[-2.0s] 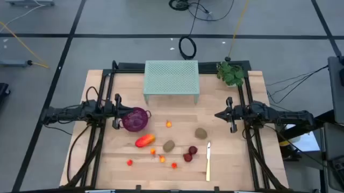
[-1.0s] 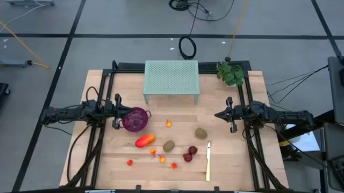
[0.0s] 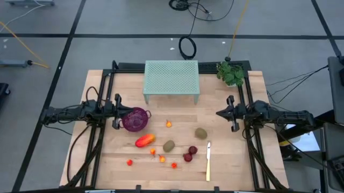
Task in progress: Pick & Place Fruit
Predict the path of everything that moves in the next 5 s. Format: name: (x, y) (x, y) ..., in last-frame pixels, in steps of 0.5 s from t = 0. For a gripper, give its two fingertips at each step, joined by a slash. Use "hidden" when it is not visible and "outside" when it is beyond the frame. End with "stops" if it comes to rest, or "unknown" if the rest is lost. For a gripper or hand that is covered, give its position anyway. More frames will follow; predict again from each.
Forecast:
robot's left gripper: (134, 110)/(134, 110) (127, 101)/(127, 102) (133, 94)/(133, 94) (136, 98)/(136, 98) (134, 104)/(135, 104) (129, 105)/(129, 105) (123, 105)/(128, 106) (120, 103)/(131, 109) (122, 104)/(131, 111) (122, 108)/(130, 114) (123, 111)/(128, 116)
robot's right gripper: (217, 114)/(217, 114) (220, 108)/(220, 108) stops

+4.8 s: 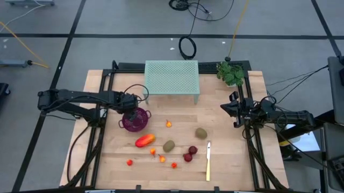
purple colander: (135, 119) (134, 119) (136, 119) (136, 119) (138, 114) (148, 101) (157, 87) (162, 76) (160, 71) stops
robot's left gripper: (123, 108)/(130, 114) (125, 112)/(129, 115) (128, 114)/(129, 115) (129, 113)/(129, 113) (133, 109)/(133, 109) (141, 94)/(141, 94) (151, 79)/(151, 79) (154, 71)/(154, 71) (151, 69)/(151, 69) stops

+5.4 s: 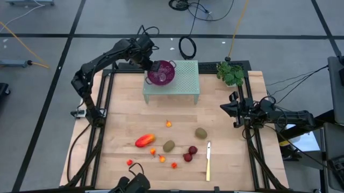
robot's left gripper: (151, 70)/(151, 70) (150, 70)/(151, 70) (147, 67)/(151, 68) (139, 75)/(142, 76) (135, 91)/(136, 91) (146, 111)/(146, 111) (141, 116)/(147, 123) (140, 124)/(147, 138) (135, 127)/(143, 140) (138, 130)/(145, 143) (139, 134)/(145, 146)

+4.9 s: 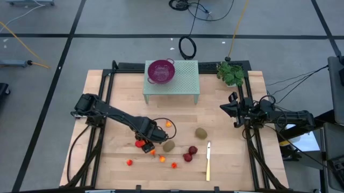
red-orange mango: (145, 140) (145, 140) (144, 140) (142, 138) (134, 127) (131, 109) (140, 96) (157, 90) (166, 87) (166, 73) (161, 63)
robot's left gripper: (136, 132)/(143, 145) (139, 134)/(145, 147) (139, 135)/(145, 146) (140, 137)/(143, 144) (131, 126)/(134, 132) (125, 109)/(131, 113) (134, 94)/(140, 98) (156, 88)/(160, 93) (170, 85)/(169, 93) (167, 71)/(170, 76) (160, 62)/(166, 65)

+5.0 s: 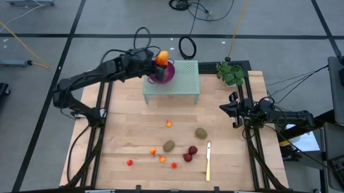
red-orange mango: (161, 63) (161, 64) (161, 65) (161, 67) (162, 68) (162, 69) (162, 69) (162, 70) stops
robot's left gripper: (160, 62)/(166, 65) (158, 62)/(164, 66) (159, 65)/(165, 69) (158, 67)/(164, 71) (159, 67)/(165, 72) (158, 67)/(165, 73) (158, 67)/(165, 73) (158, 67)/(165, 74) (158, 61)/(167, 68) (165, 71)/(172, 81) (168, 94)/(173, 106)

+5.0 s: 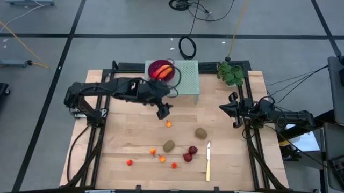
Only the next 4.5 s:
robot's left gripper: (168, 94)/(173, 106) (171, 113)/(177, 124) (167, 124)/(173, 134) (167, 133)/(174, 142) (167, 134)/(174, 144) (167, 135)/(174, 147) (165, 137)/(174, 147) (164, 138)/(173, 148) (165, 136)/(173, 147) (165, 139)/(172, 148)
robot's right gripper: (219, 108)/(219, 108) (218, 115)/(218, 115) (217, 117)/(217, 117) stops

